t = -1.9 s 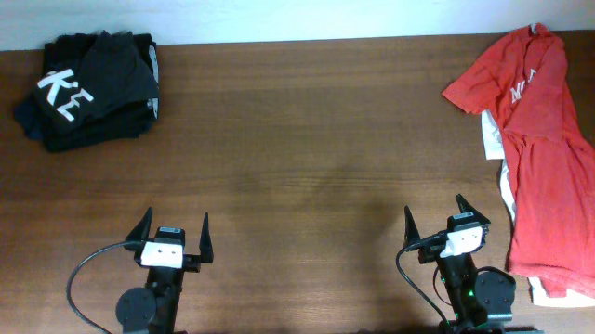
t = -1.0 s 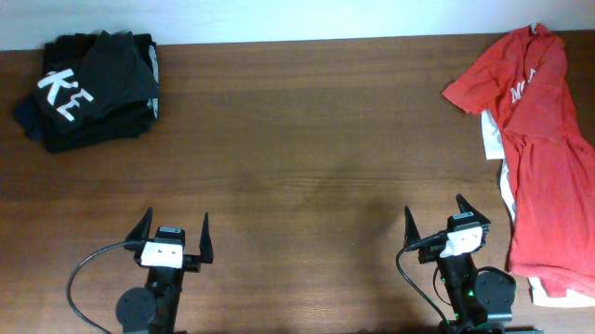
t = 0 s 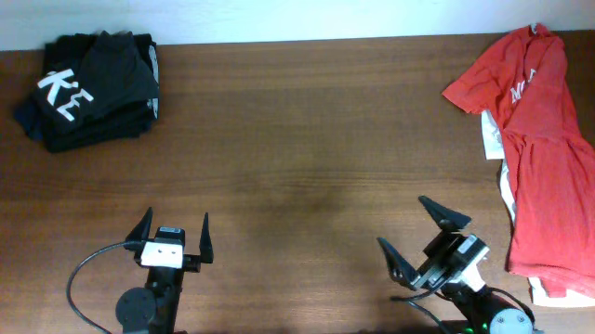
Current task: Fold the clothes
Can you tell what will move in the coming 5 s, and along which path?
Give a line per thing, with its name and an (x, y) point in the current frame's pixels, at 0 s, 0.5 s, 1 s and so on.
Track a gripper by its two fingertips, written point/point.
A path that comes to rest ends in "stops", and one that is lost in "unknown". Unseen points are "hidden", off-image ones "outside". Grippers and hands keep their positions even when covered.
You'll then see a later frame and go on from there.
red t-shirt: (541, 160) (541, 160) (541, 160) (541, 160) (541, 160) (541, 160) (524, 159) (495, 158) (467, 158) (314, 174) (314, 174)
robot's right gripper: (384, 236)/(423, 197) (434, 135)/(492, 119) (479, 38)/(537, 35) (495, 104)/(541, 106) (507, 114)/(551, 120) (503, 123)/(536, 128) (510, 124)/(531, 127) (545, 105)/(546, 105) (370, 41)/(370, 41) (215, 130)/(256, 103) (367, 143)/(414, 146)

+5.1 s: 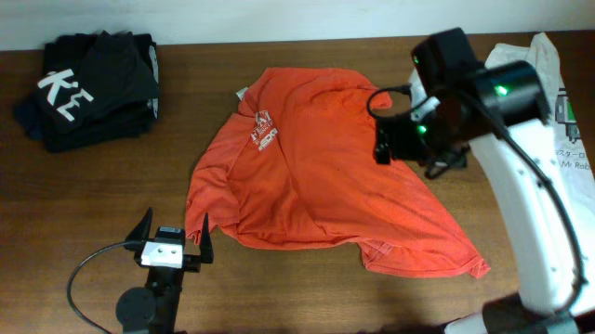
robot's left gripper: (151, 210)/(203, 214) (183, 203)/(230, 223) (197, 178)/(234, 183) (207, 202)/(249, 201) (207, 204)/(235, 199) (214, 199)/(214, 199) (164, 176)/(164, 176) (159, 177)/(159, 177) stops
robot's right gripper: (375, 154)/(423, 158) (383, 209)/(434, 212) (353, 188)/(399, 192) (351, 186)/(396, 189) (350, 186)/(396, 189) (352, 190)/(398, 193) (368, 230)/(416, 233) (383, 233)/(426, 246) (383, 230)/(411, 241) (387, 234)/(425, 255) (392, 224)/(414, 238)

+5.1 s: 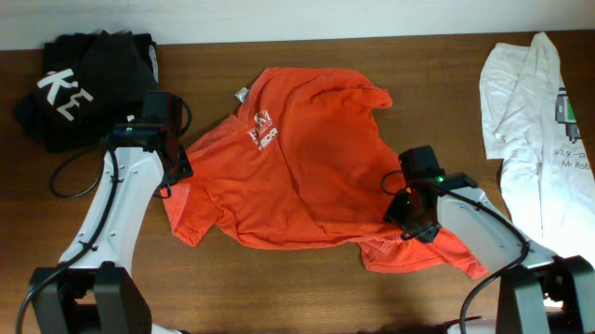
red t-shirt: (311, 173) (310, 172) (310, 172) (310, 172) (310, 171) (311, 167) (311, 163) (330, 165) stops
robot's left gripper: (159, 179)/(159, 179) (159, 179)/(159, 179) (158, 179)/(160, 178) (151, 182)/(166, 177) (151, 182)/(166, 177) (151, 182)/(167, 177) (159, 185)/(185, 179) (213, 209)/(240, 205) (206, 230)/(228, 224) (172, 213)/(196, 204) (216, 240)/(241, 229)
robot's right gripper: (393, 218)/(412, 230) (394, 179)/(402, 184) (389, 214)/(418, 220) (380, 230)/(404, 234) (386, 237)/(401, 239) (397, 233)/(397, 233) (427, 192)/(427, 192) (449, 189)/(449, 189) stops

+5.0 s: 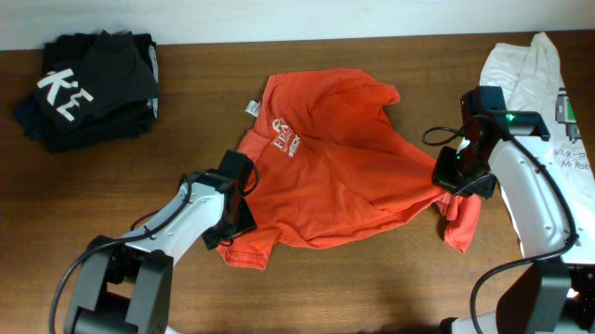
red t-shirt: (329, 165) (329, 165) (329, 166) (324, 168) (316, 171) (309, 169) (306, 165) (294, 178) (284, 187) (286, 152) (291, 85)
robot's left gripper: (218, 240)/(243, 229) (210, 226)/(212, 224) (194, 205)/(194, 205) (185, 204)/(185, 204) (144, 216)/(144, 216) (145, 216)/(145, 216) (82, 172)/(82, 172) (132, 133)/(132, 133) (137, 136)/(137, 136) (141, 134)/(141, 134) outside
robot's right gripper: (448, 189)/(448, 189) (447, 189)/(448, 189) (431, 188)/(464, 200) (423, 209)/(447, 221) (424, 218)/(447, 230) (434, 228)/(434, 228) (488, 119)/(488, 119) (450, 124)/(456, 126) (388, 185)/(408, 186) (402, 174)/(402, 174) outside

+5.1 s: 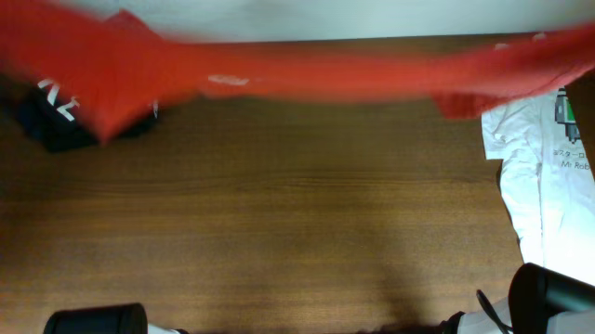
red t-shirt: (293, 67) (310, 109) (307, 48) (314, 124) (324, 158) (321, 158) stops
robot's left gripper: outside (140, 63)/(140, 63) outside (118, 124)/(118, 124) (137, 214)/(137, 214) (151, 185)/(151, 185) (145, 184)/(186, 164) (144, 188)/(186, 168) (144, 188)/(186, 168) (171, 158)/(213, 142) (208, 216)/(246, 198)
robot's right gripper: outside (479, 62)/(479, 62) (535, 16)/(535, 16) (504, 147)/(504, 147) (504, 198)/(505, 199) (480, 182)/(482, 183) (450, 183)/(489, 211) (443, 213)/(454, 222) (454, 200)/(454, 200) (470, 145)/(488, 158) (445, 141)/(481, 163)

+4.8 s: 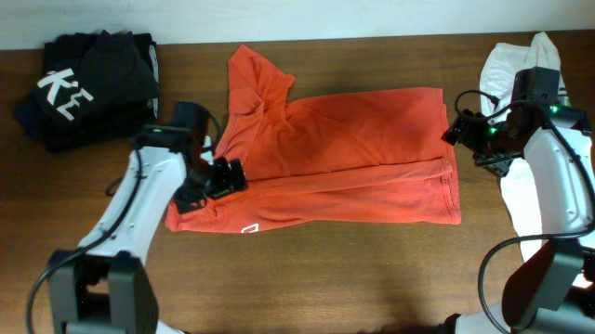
red t-shirt: (318, 156) (318, 156) (318, 154) (318, 157) (318, 161) (318, 165) (318, 165) (316, 167) (316, 168) (314, 184) (311, 200)
robot's left gripper: (201, 205)/(242, 188) (219, 209)/(237, 199) (235, 149)/(236, 149) (223, 184)/(223, 184) (196, 228)/(196, 228) (199, 97)/(242, 96) (227, 106)/(242, 107) (211, 118)/(211, 118) (211, 120)/(211, 120) (211, 140)/(211, 140) (192, 198)/(195, 198)
robot's right gripper: (443, 137)/(475, 159) (446, 142)/(483, 164) (446, 144)/(483, 165) (417, 191)/(419, 192) (432, 214)/(432, 214) (402, 170)/(438, 182) (398, 176)/(435, 186) (415, 90)/(456, 95) (419, 100)/(423, 101) (455, 126)/(456, 126) (451, 176)/(459, 178)

